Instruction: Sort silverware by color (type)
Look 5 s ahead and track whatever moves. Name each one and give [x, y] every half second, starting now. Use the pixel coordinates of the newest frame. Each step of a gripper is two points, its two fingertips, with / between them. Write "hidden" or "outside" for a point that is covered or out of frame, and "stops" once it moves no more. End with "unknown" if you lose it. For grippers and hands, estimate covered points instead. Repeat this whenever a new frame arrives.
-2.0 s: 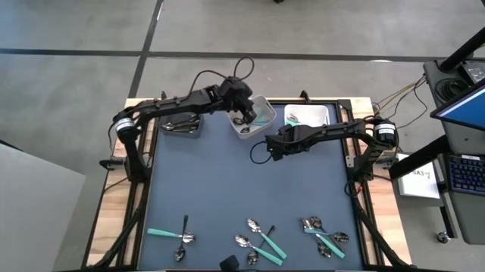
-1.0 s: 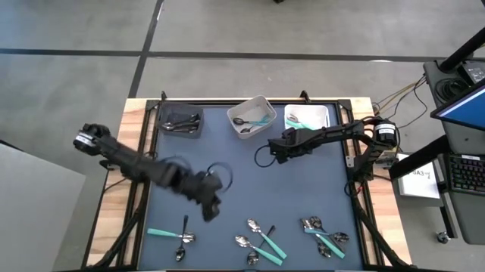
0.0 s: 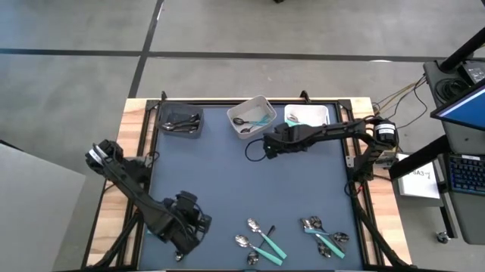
robot's left gripper: [197, 211]/[198, 211] [183, 226]/[187, 227] [184, 231]/[187, 233] [184, 231]/[188, 232] [183, 228]/[187, 229] [183, 227]/[186, 228] [184, 228]/[185, 228] [184, 220]/[184, 220] [188, 244]/[190, 245] [181, 241]/[187, 242] [180, 241]/[183, 242]
robot's right gripper: [282, 144]/[286, 143] [275, 141]/[279, 140] [270, 138]/[274, 137] [266, 135]/[269, 134] stops

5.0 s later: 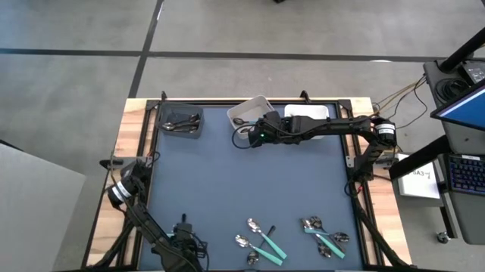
black metal spoon: [181, 237] [183, 238] [184, 238] [197, 201] hidden hidden [183, 127] stops
robot's left gripper: [180, 241]/[183, 242] [182, 242]/[182, 242] [184, 241]/[184, 241] [197, 205]/[197, 205] [197, 163]/[197, 163] [185, 126]/[185, 126] [179, 115]/[181, 115] [193, 125]/[195, 125] [206, 172]/[207, 174] [199, 231]/[200, 234] [169, 252]/[170, 255]

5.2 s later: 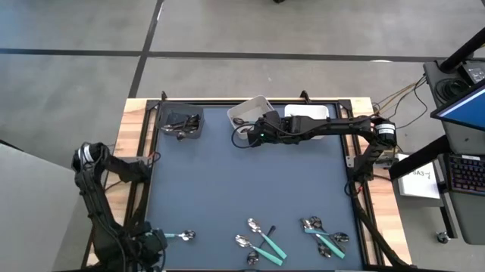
spoon with mint green handle: [171, 236] [171, 236] [171, 235] [171, 234] [171, 234] [171, 233] [172, 231] [176, 230] [196, 218] [223, 187] [231, 173]
robot's left gripper: [161, 252]/[161, 256] [160, 243]/[160, 246] [161, 241]/[161, 245] [164, 235]/[163, 238] [164, 233]/[164, 236] [164, 233]/[163, 236] [164, 225]/[163, 231] [164, 231]/[164, 233] [191, 221]/[191, 223] [219, 190]/[220, 192] [229, 178]/[230, 180]

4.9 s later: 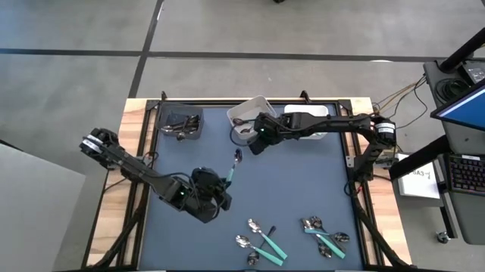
spoon with mint green handle: [231, 174] [230, 168] [234, 161] [243, 153] [255, 137] [257, 121] [254, 113] [254, 112] [255, 113] [258, 112] [274, 112]
robot's left gripper: [229, 180]/[230, 182] [229, 172]/[231, 173] [231, 164]/[233, 165] [238, 161]/[240, 162] [257, 145]/[258, 146] [252, 118]/[253, 119] [252, 116]/[254, 117] [251, 116]/[252, 117] [253, 118]/[254, 119] [253, 118]/[254, 119] [254, 125]/[256, 130]
robot's right gripper: [259, 140]/[262, 138] [252, 149]/[254, 148] [250, 155]/[252, 152] [253, 155]/[254, 152] [273, 127]/[275, 126] [264, 123]/[266, 123] [256, 116]/[261, 115] [256, 112]/[262, 111] [251, 114]/[257, 113] [253, 113]/[253, 113] [273, 110]/[273, 110]

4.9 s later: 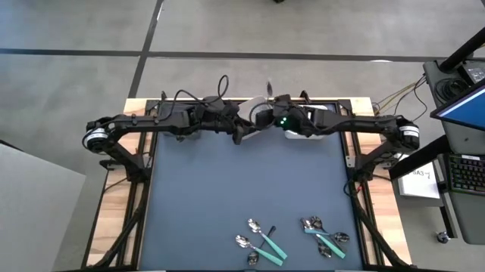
spoon with mint green handle: [266, 110] [305, 117] [305, 122] stops
robot's left gripper: [254, 125]/[256, 129] [254, 126]/[256, 130] [253, 124]/[256, 128] [253, 125]/[255, 129] [251, 127]/[254, 131] [251, 126]/[254, 131] [255, 133]/[257, 137] [258, 146]/[259, 150] stops
robot's right gripper: [263, 111]/[264, 111] [306, 116]/[307, 115] [311, 117]/[311, 116] [311, 126]/[315, 121] [300, 168]/[304, 165] [314, 202]/[316, 199] [311, 211]/[313, 208] [320, 222]/[320, 218] [320, 231]/[320, 227] stops

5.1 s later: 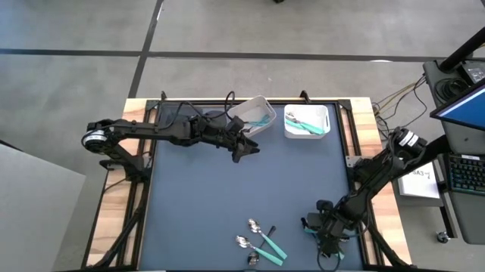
spoon with blue handle: [327, 234] [327, 235] hidden hidden hidden [280, 118] [277, 117] [273, 116] [262, 117] [254, 119] [251, 121]
robot's left gripper: [258, 146]/[260, 150] [258, 146]/[260, 150] [258, 147]/[260, 151] [257, 144]/[259, 149] [252, 126]/[254, 131] [242, 101]/[244, 106] [234, 81]/[238, 85] [231, 73]/[235, 76] [233, 78]/[236, 81] [238, 95]/[239, 99] [238, 99]/[239, 103]
robot's right gripper: [318, 235]/[318, 231] [318, 235]/[318, 234] [314, 243]/[314, 243] [304, 221]/[304, 221] [279, 172]/[279, 172] [258, 127]/[258, 127] [258, 106]/[258, 106] [254, 110]/[254, 110] [254, 111]/[254, 110] [260, 119]/[262, 117] [289, 192]/[290, 190]

